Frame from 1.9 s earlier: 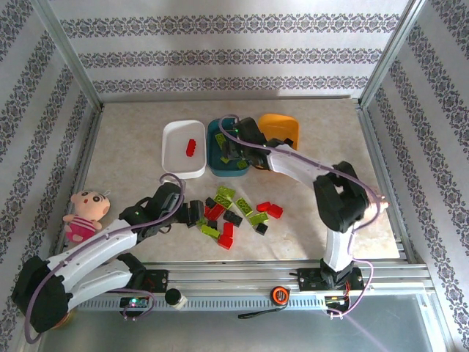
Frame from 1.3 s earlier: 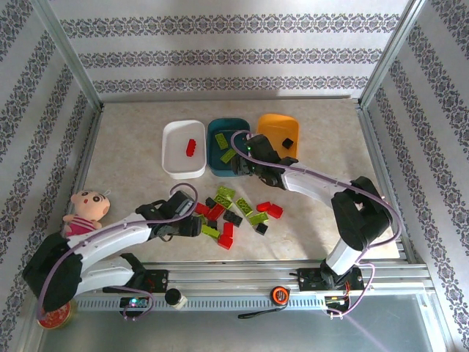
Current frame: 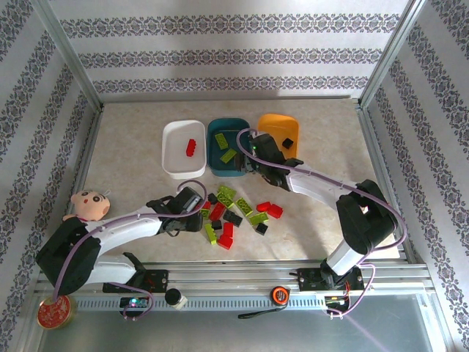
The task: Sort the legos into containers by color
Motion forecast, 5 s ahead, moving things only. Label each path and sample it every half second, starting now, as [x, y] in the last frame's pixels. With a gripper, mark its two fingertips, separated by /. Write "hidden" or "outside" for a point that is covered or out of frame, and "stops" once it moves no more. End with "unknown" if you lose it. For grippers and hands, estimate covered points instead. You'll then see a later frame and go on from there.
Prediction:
small red brick: [275, 211] [275, 211] [275, 211] [275, 211] [275, 211] [275, 211] hidden hidden hidden hidden [174, 154]
robot's left gripper: [187, 221]/[198, 222] [194, 206]/[205, 207] [250, 158]/[260, 159] [269, 140]/[283, 142] [233, 153]/[255, 156] [199, 189]/[222, 191] [194, 191]/[217, 192] [192, 195]/[215, 195] [180, 193]/[205, 193] [162, 198]/[188, 195] [156, 204]/[182, 200]
robot's right gripper: [240, 159]/[256, 158] [254, 160]/[270, 160] [278, 162]/[295, 165] [284, 171]/[302, 174] [273, 185]/[290, 186] [270, 207]/[288, 205] [266, 212]/[286, 210] [270, 210]/[285, 209] [273, 207]/[284, 207] [228, 165]/[238, 163] [172, 147]/[180, 146]

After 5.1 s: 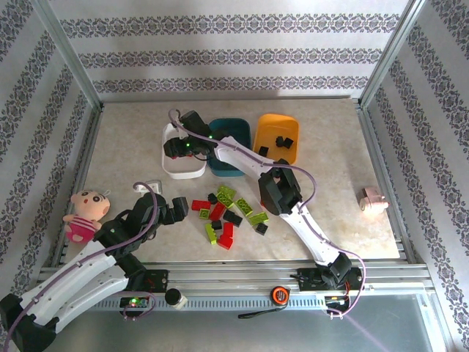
small black brick: [213, 198] [213, 198] [213, 198] hidden hidden hidden hidden hidden hidden [281, 158] [281, 158]
robot's left gripper: [156, 205]/[182, 201] [162, 207]/[187, 205] [187, 205]/[208, 206] [206, 193]/[224, 197] [207, 194]/[221, 197] [210, 195]/[220, 198] [213, 192]/[221, 194] [236, 170]/[244, 172] [266, 145]/[278, 148] [239, 147]/[261, 151] [197, 185]/[220, 188]
robot's right gripper: [168, 150]/[177, 149] [175, 148]/[189, 147] [224, 164]/[238, 164] [242, 174]/[256, 174] [245, 171]/[259, 171] [248, 169]/[262, 170] [262, 164]/[276, 167] [274, 166]/[288, 170] [284, 169]/[299, 173] [275, 186]/[291, 189] [259, 203]/[276, 204]

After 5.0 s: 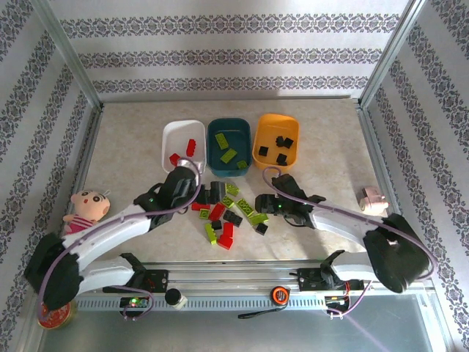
long green brick: [210, 233] [210, 233] [210, 233] [210, 233] [210, 233] [210, 233] [210, 233] hidden hidden hidden [240, 150]
robot's left gripper: [199, 183]/[223, 186] [177, 193]/[201, 193] [166, 198]/[191, 197] [161, 202]/[186, 200] [163, 204]/[188, 203] [189, 224]/[209, 228] [202, 228]/[219, 232] [197, 233]/[205, 235] [199, 232]/[205, 233] [221, 167]/[226, 168] [234, 147]/[245, 147]
robot's right gripper: [259, 203]/[276, 204] [258, 197]/[269, 197] [234, 168]/[243, 167] [188, 148]/[197, 147] [185, 146]/[199, 145] [215, 166]/[229, 164] [229, 170]/[244, 169] [231, 169]/[245, 169] [239, 171]/[254, 170] [250, 176]/[265, 176] [255, 187]/[270, 187]

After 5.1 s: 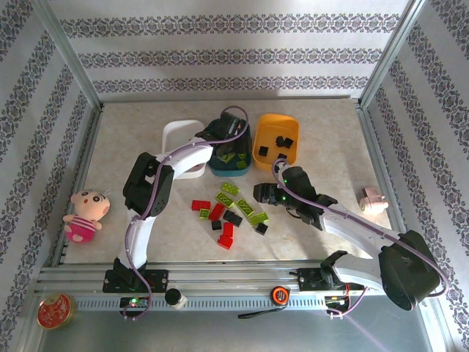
long green brick: [245, 207] [245, 207] hidden hidden hidden hidden hidden [218, 160] stops
robot's left gripper: [233, 146]/[247, 145] [215, 152]/[236, 151] [186, 186]/[208, 183] [178, 191]/[201, 188] [173, 193]/[196, 190] [169, 200]/[193, 196] [169, 204]/[193, 201] [184, 210]/[205, 211] [190, 201]/[212, 204] [189, 203]/[209, 206] [191, 202]/[206, 204]
robot's right gripper: [255, 189]/[271, 189] [245, 204]/[260, 201] [239, 209]/[253, 204] [243, 209]/[254, 204] [244, 190]/[250, 188] [222, 153]/[228, 152] [217, 149]/[233, 147] [234, 166]/[251, 164] [237, 168]/[254, 167] [240, 168]/[257, 167] [242, 168]/[259, 167]

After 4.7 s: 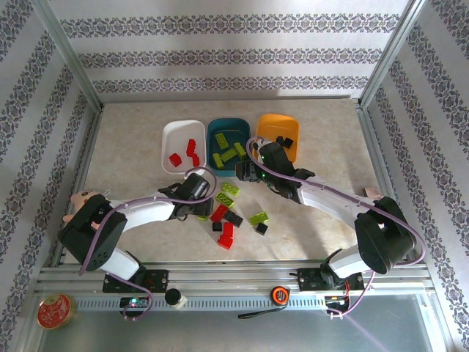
small green brick: [202, 215] [202, 215] [202, 215] [202, 215] [202, 215] hidden hidden hidden hidden [233, 158] [233, 158]
robot's left gripper: [189, 203]/[208, 206] [191, 188]/[206, 189] [177, 152]/[192, 149] [175, 147]/[197, 142] [197, 200]/[216, 203] [200, 211]/[213, 213] [198, 214]/[209, 217] [201, 212]/[207, 213] [223, 155]/[228, 156] [230, 142]/[246, 142] [206, 161]/[228, 160]
robot's right gripper: [239, 167]/[257, 166] [242, 167]/[259, 166] [246, 172]/[263, 171] [251, 176]/[269, 176] [252, 180]/[270, 179] [252, 180]/[269, 180] [252, 180]/[269, 180] [252, 180]/[270, 179] [256, 184]/[273, 184] [258, 195]/[275, 195] [253, 215]/[270, 212]

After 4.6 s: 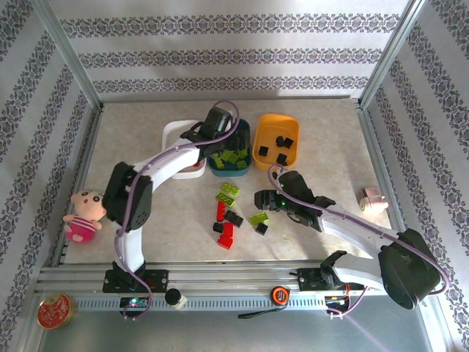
small black brick: [262, 229] hidden hidden hidden hidden hidden [263, 144] stops
robot's left gripper: [228, 140]/[246, 140] [202, 171]/[224, 170] [192, 187]/[214, 185] [189, 189]/[212, 187] [186, 193]/[209, 191] [187, 195]/[209, 194] [204, 208]/[225, 212] [211, 211]/[226, 217] [218, 208]/[226, 210] [210, 197]/[214, 198] [185, 148]/[189, 147]
robot's right gripper: [257, 197]/[274, 196] [253, 220]/[270, 217] [254, 233]/[268, 227] [258, 231]/[266, 228] [263, 175]/[270, 174] [260, 147]/[276, 149] [254, 154]/[272, 155] [260, 170]/[277, 171] [262, 173]/[279, 174] [263, 174]/[281, 175] [265, 177]/[283, 178]

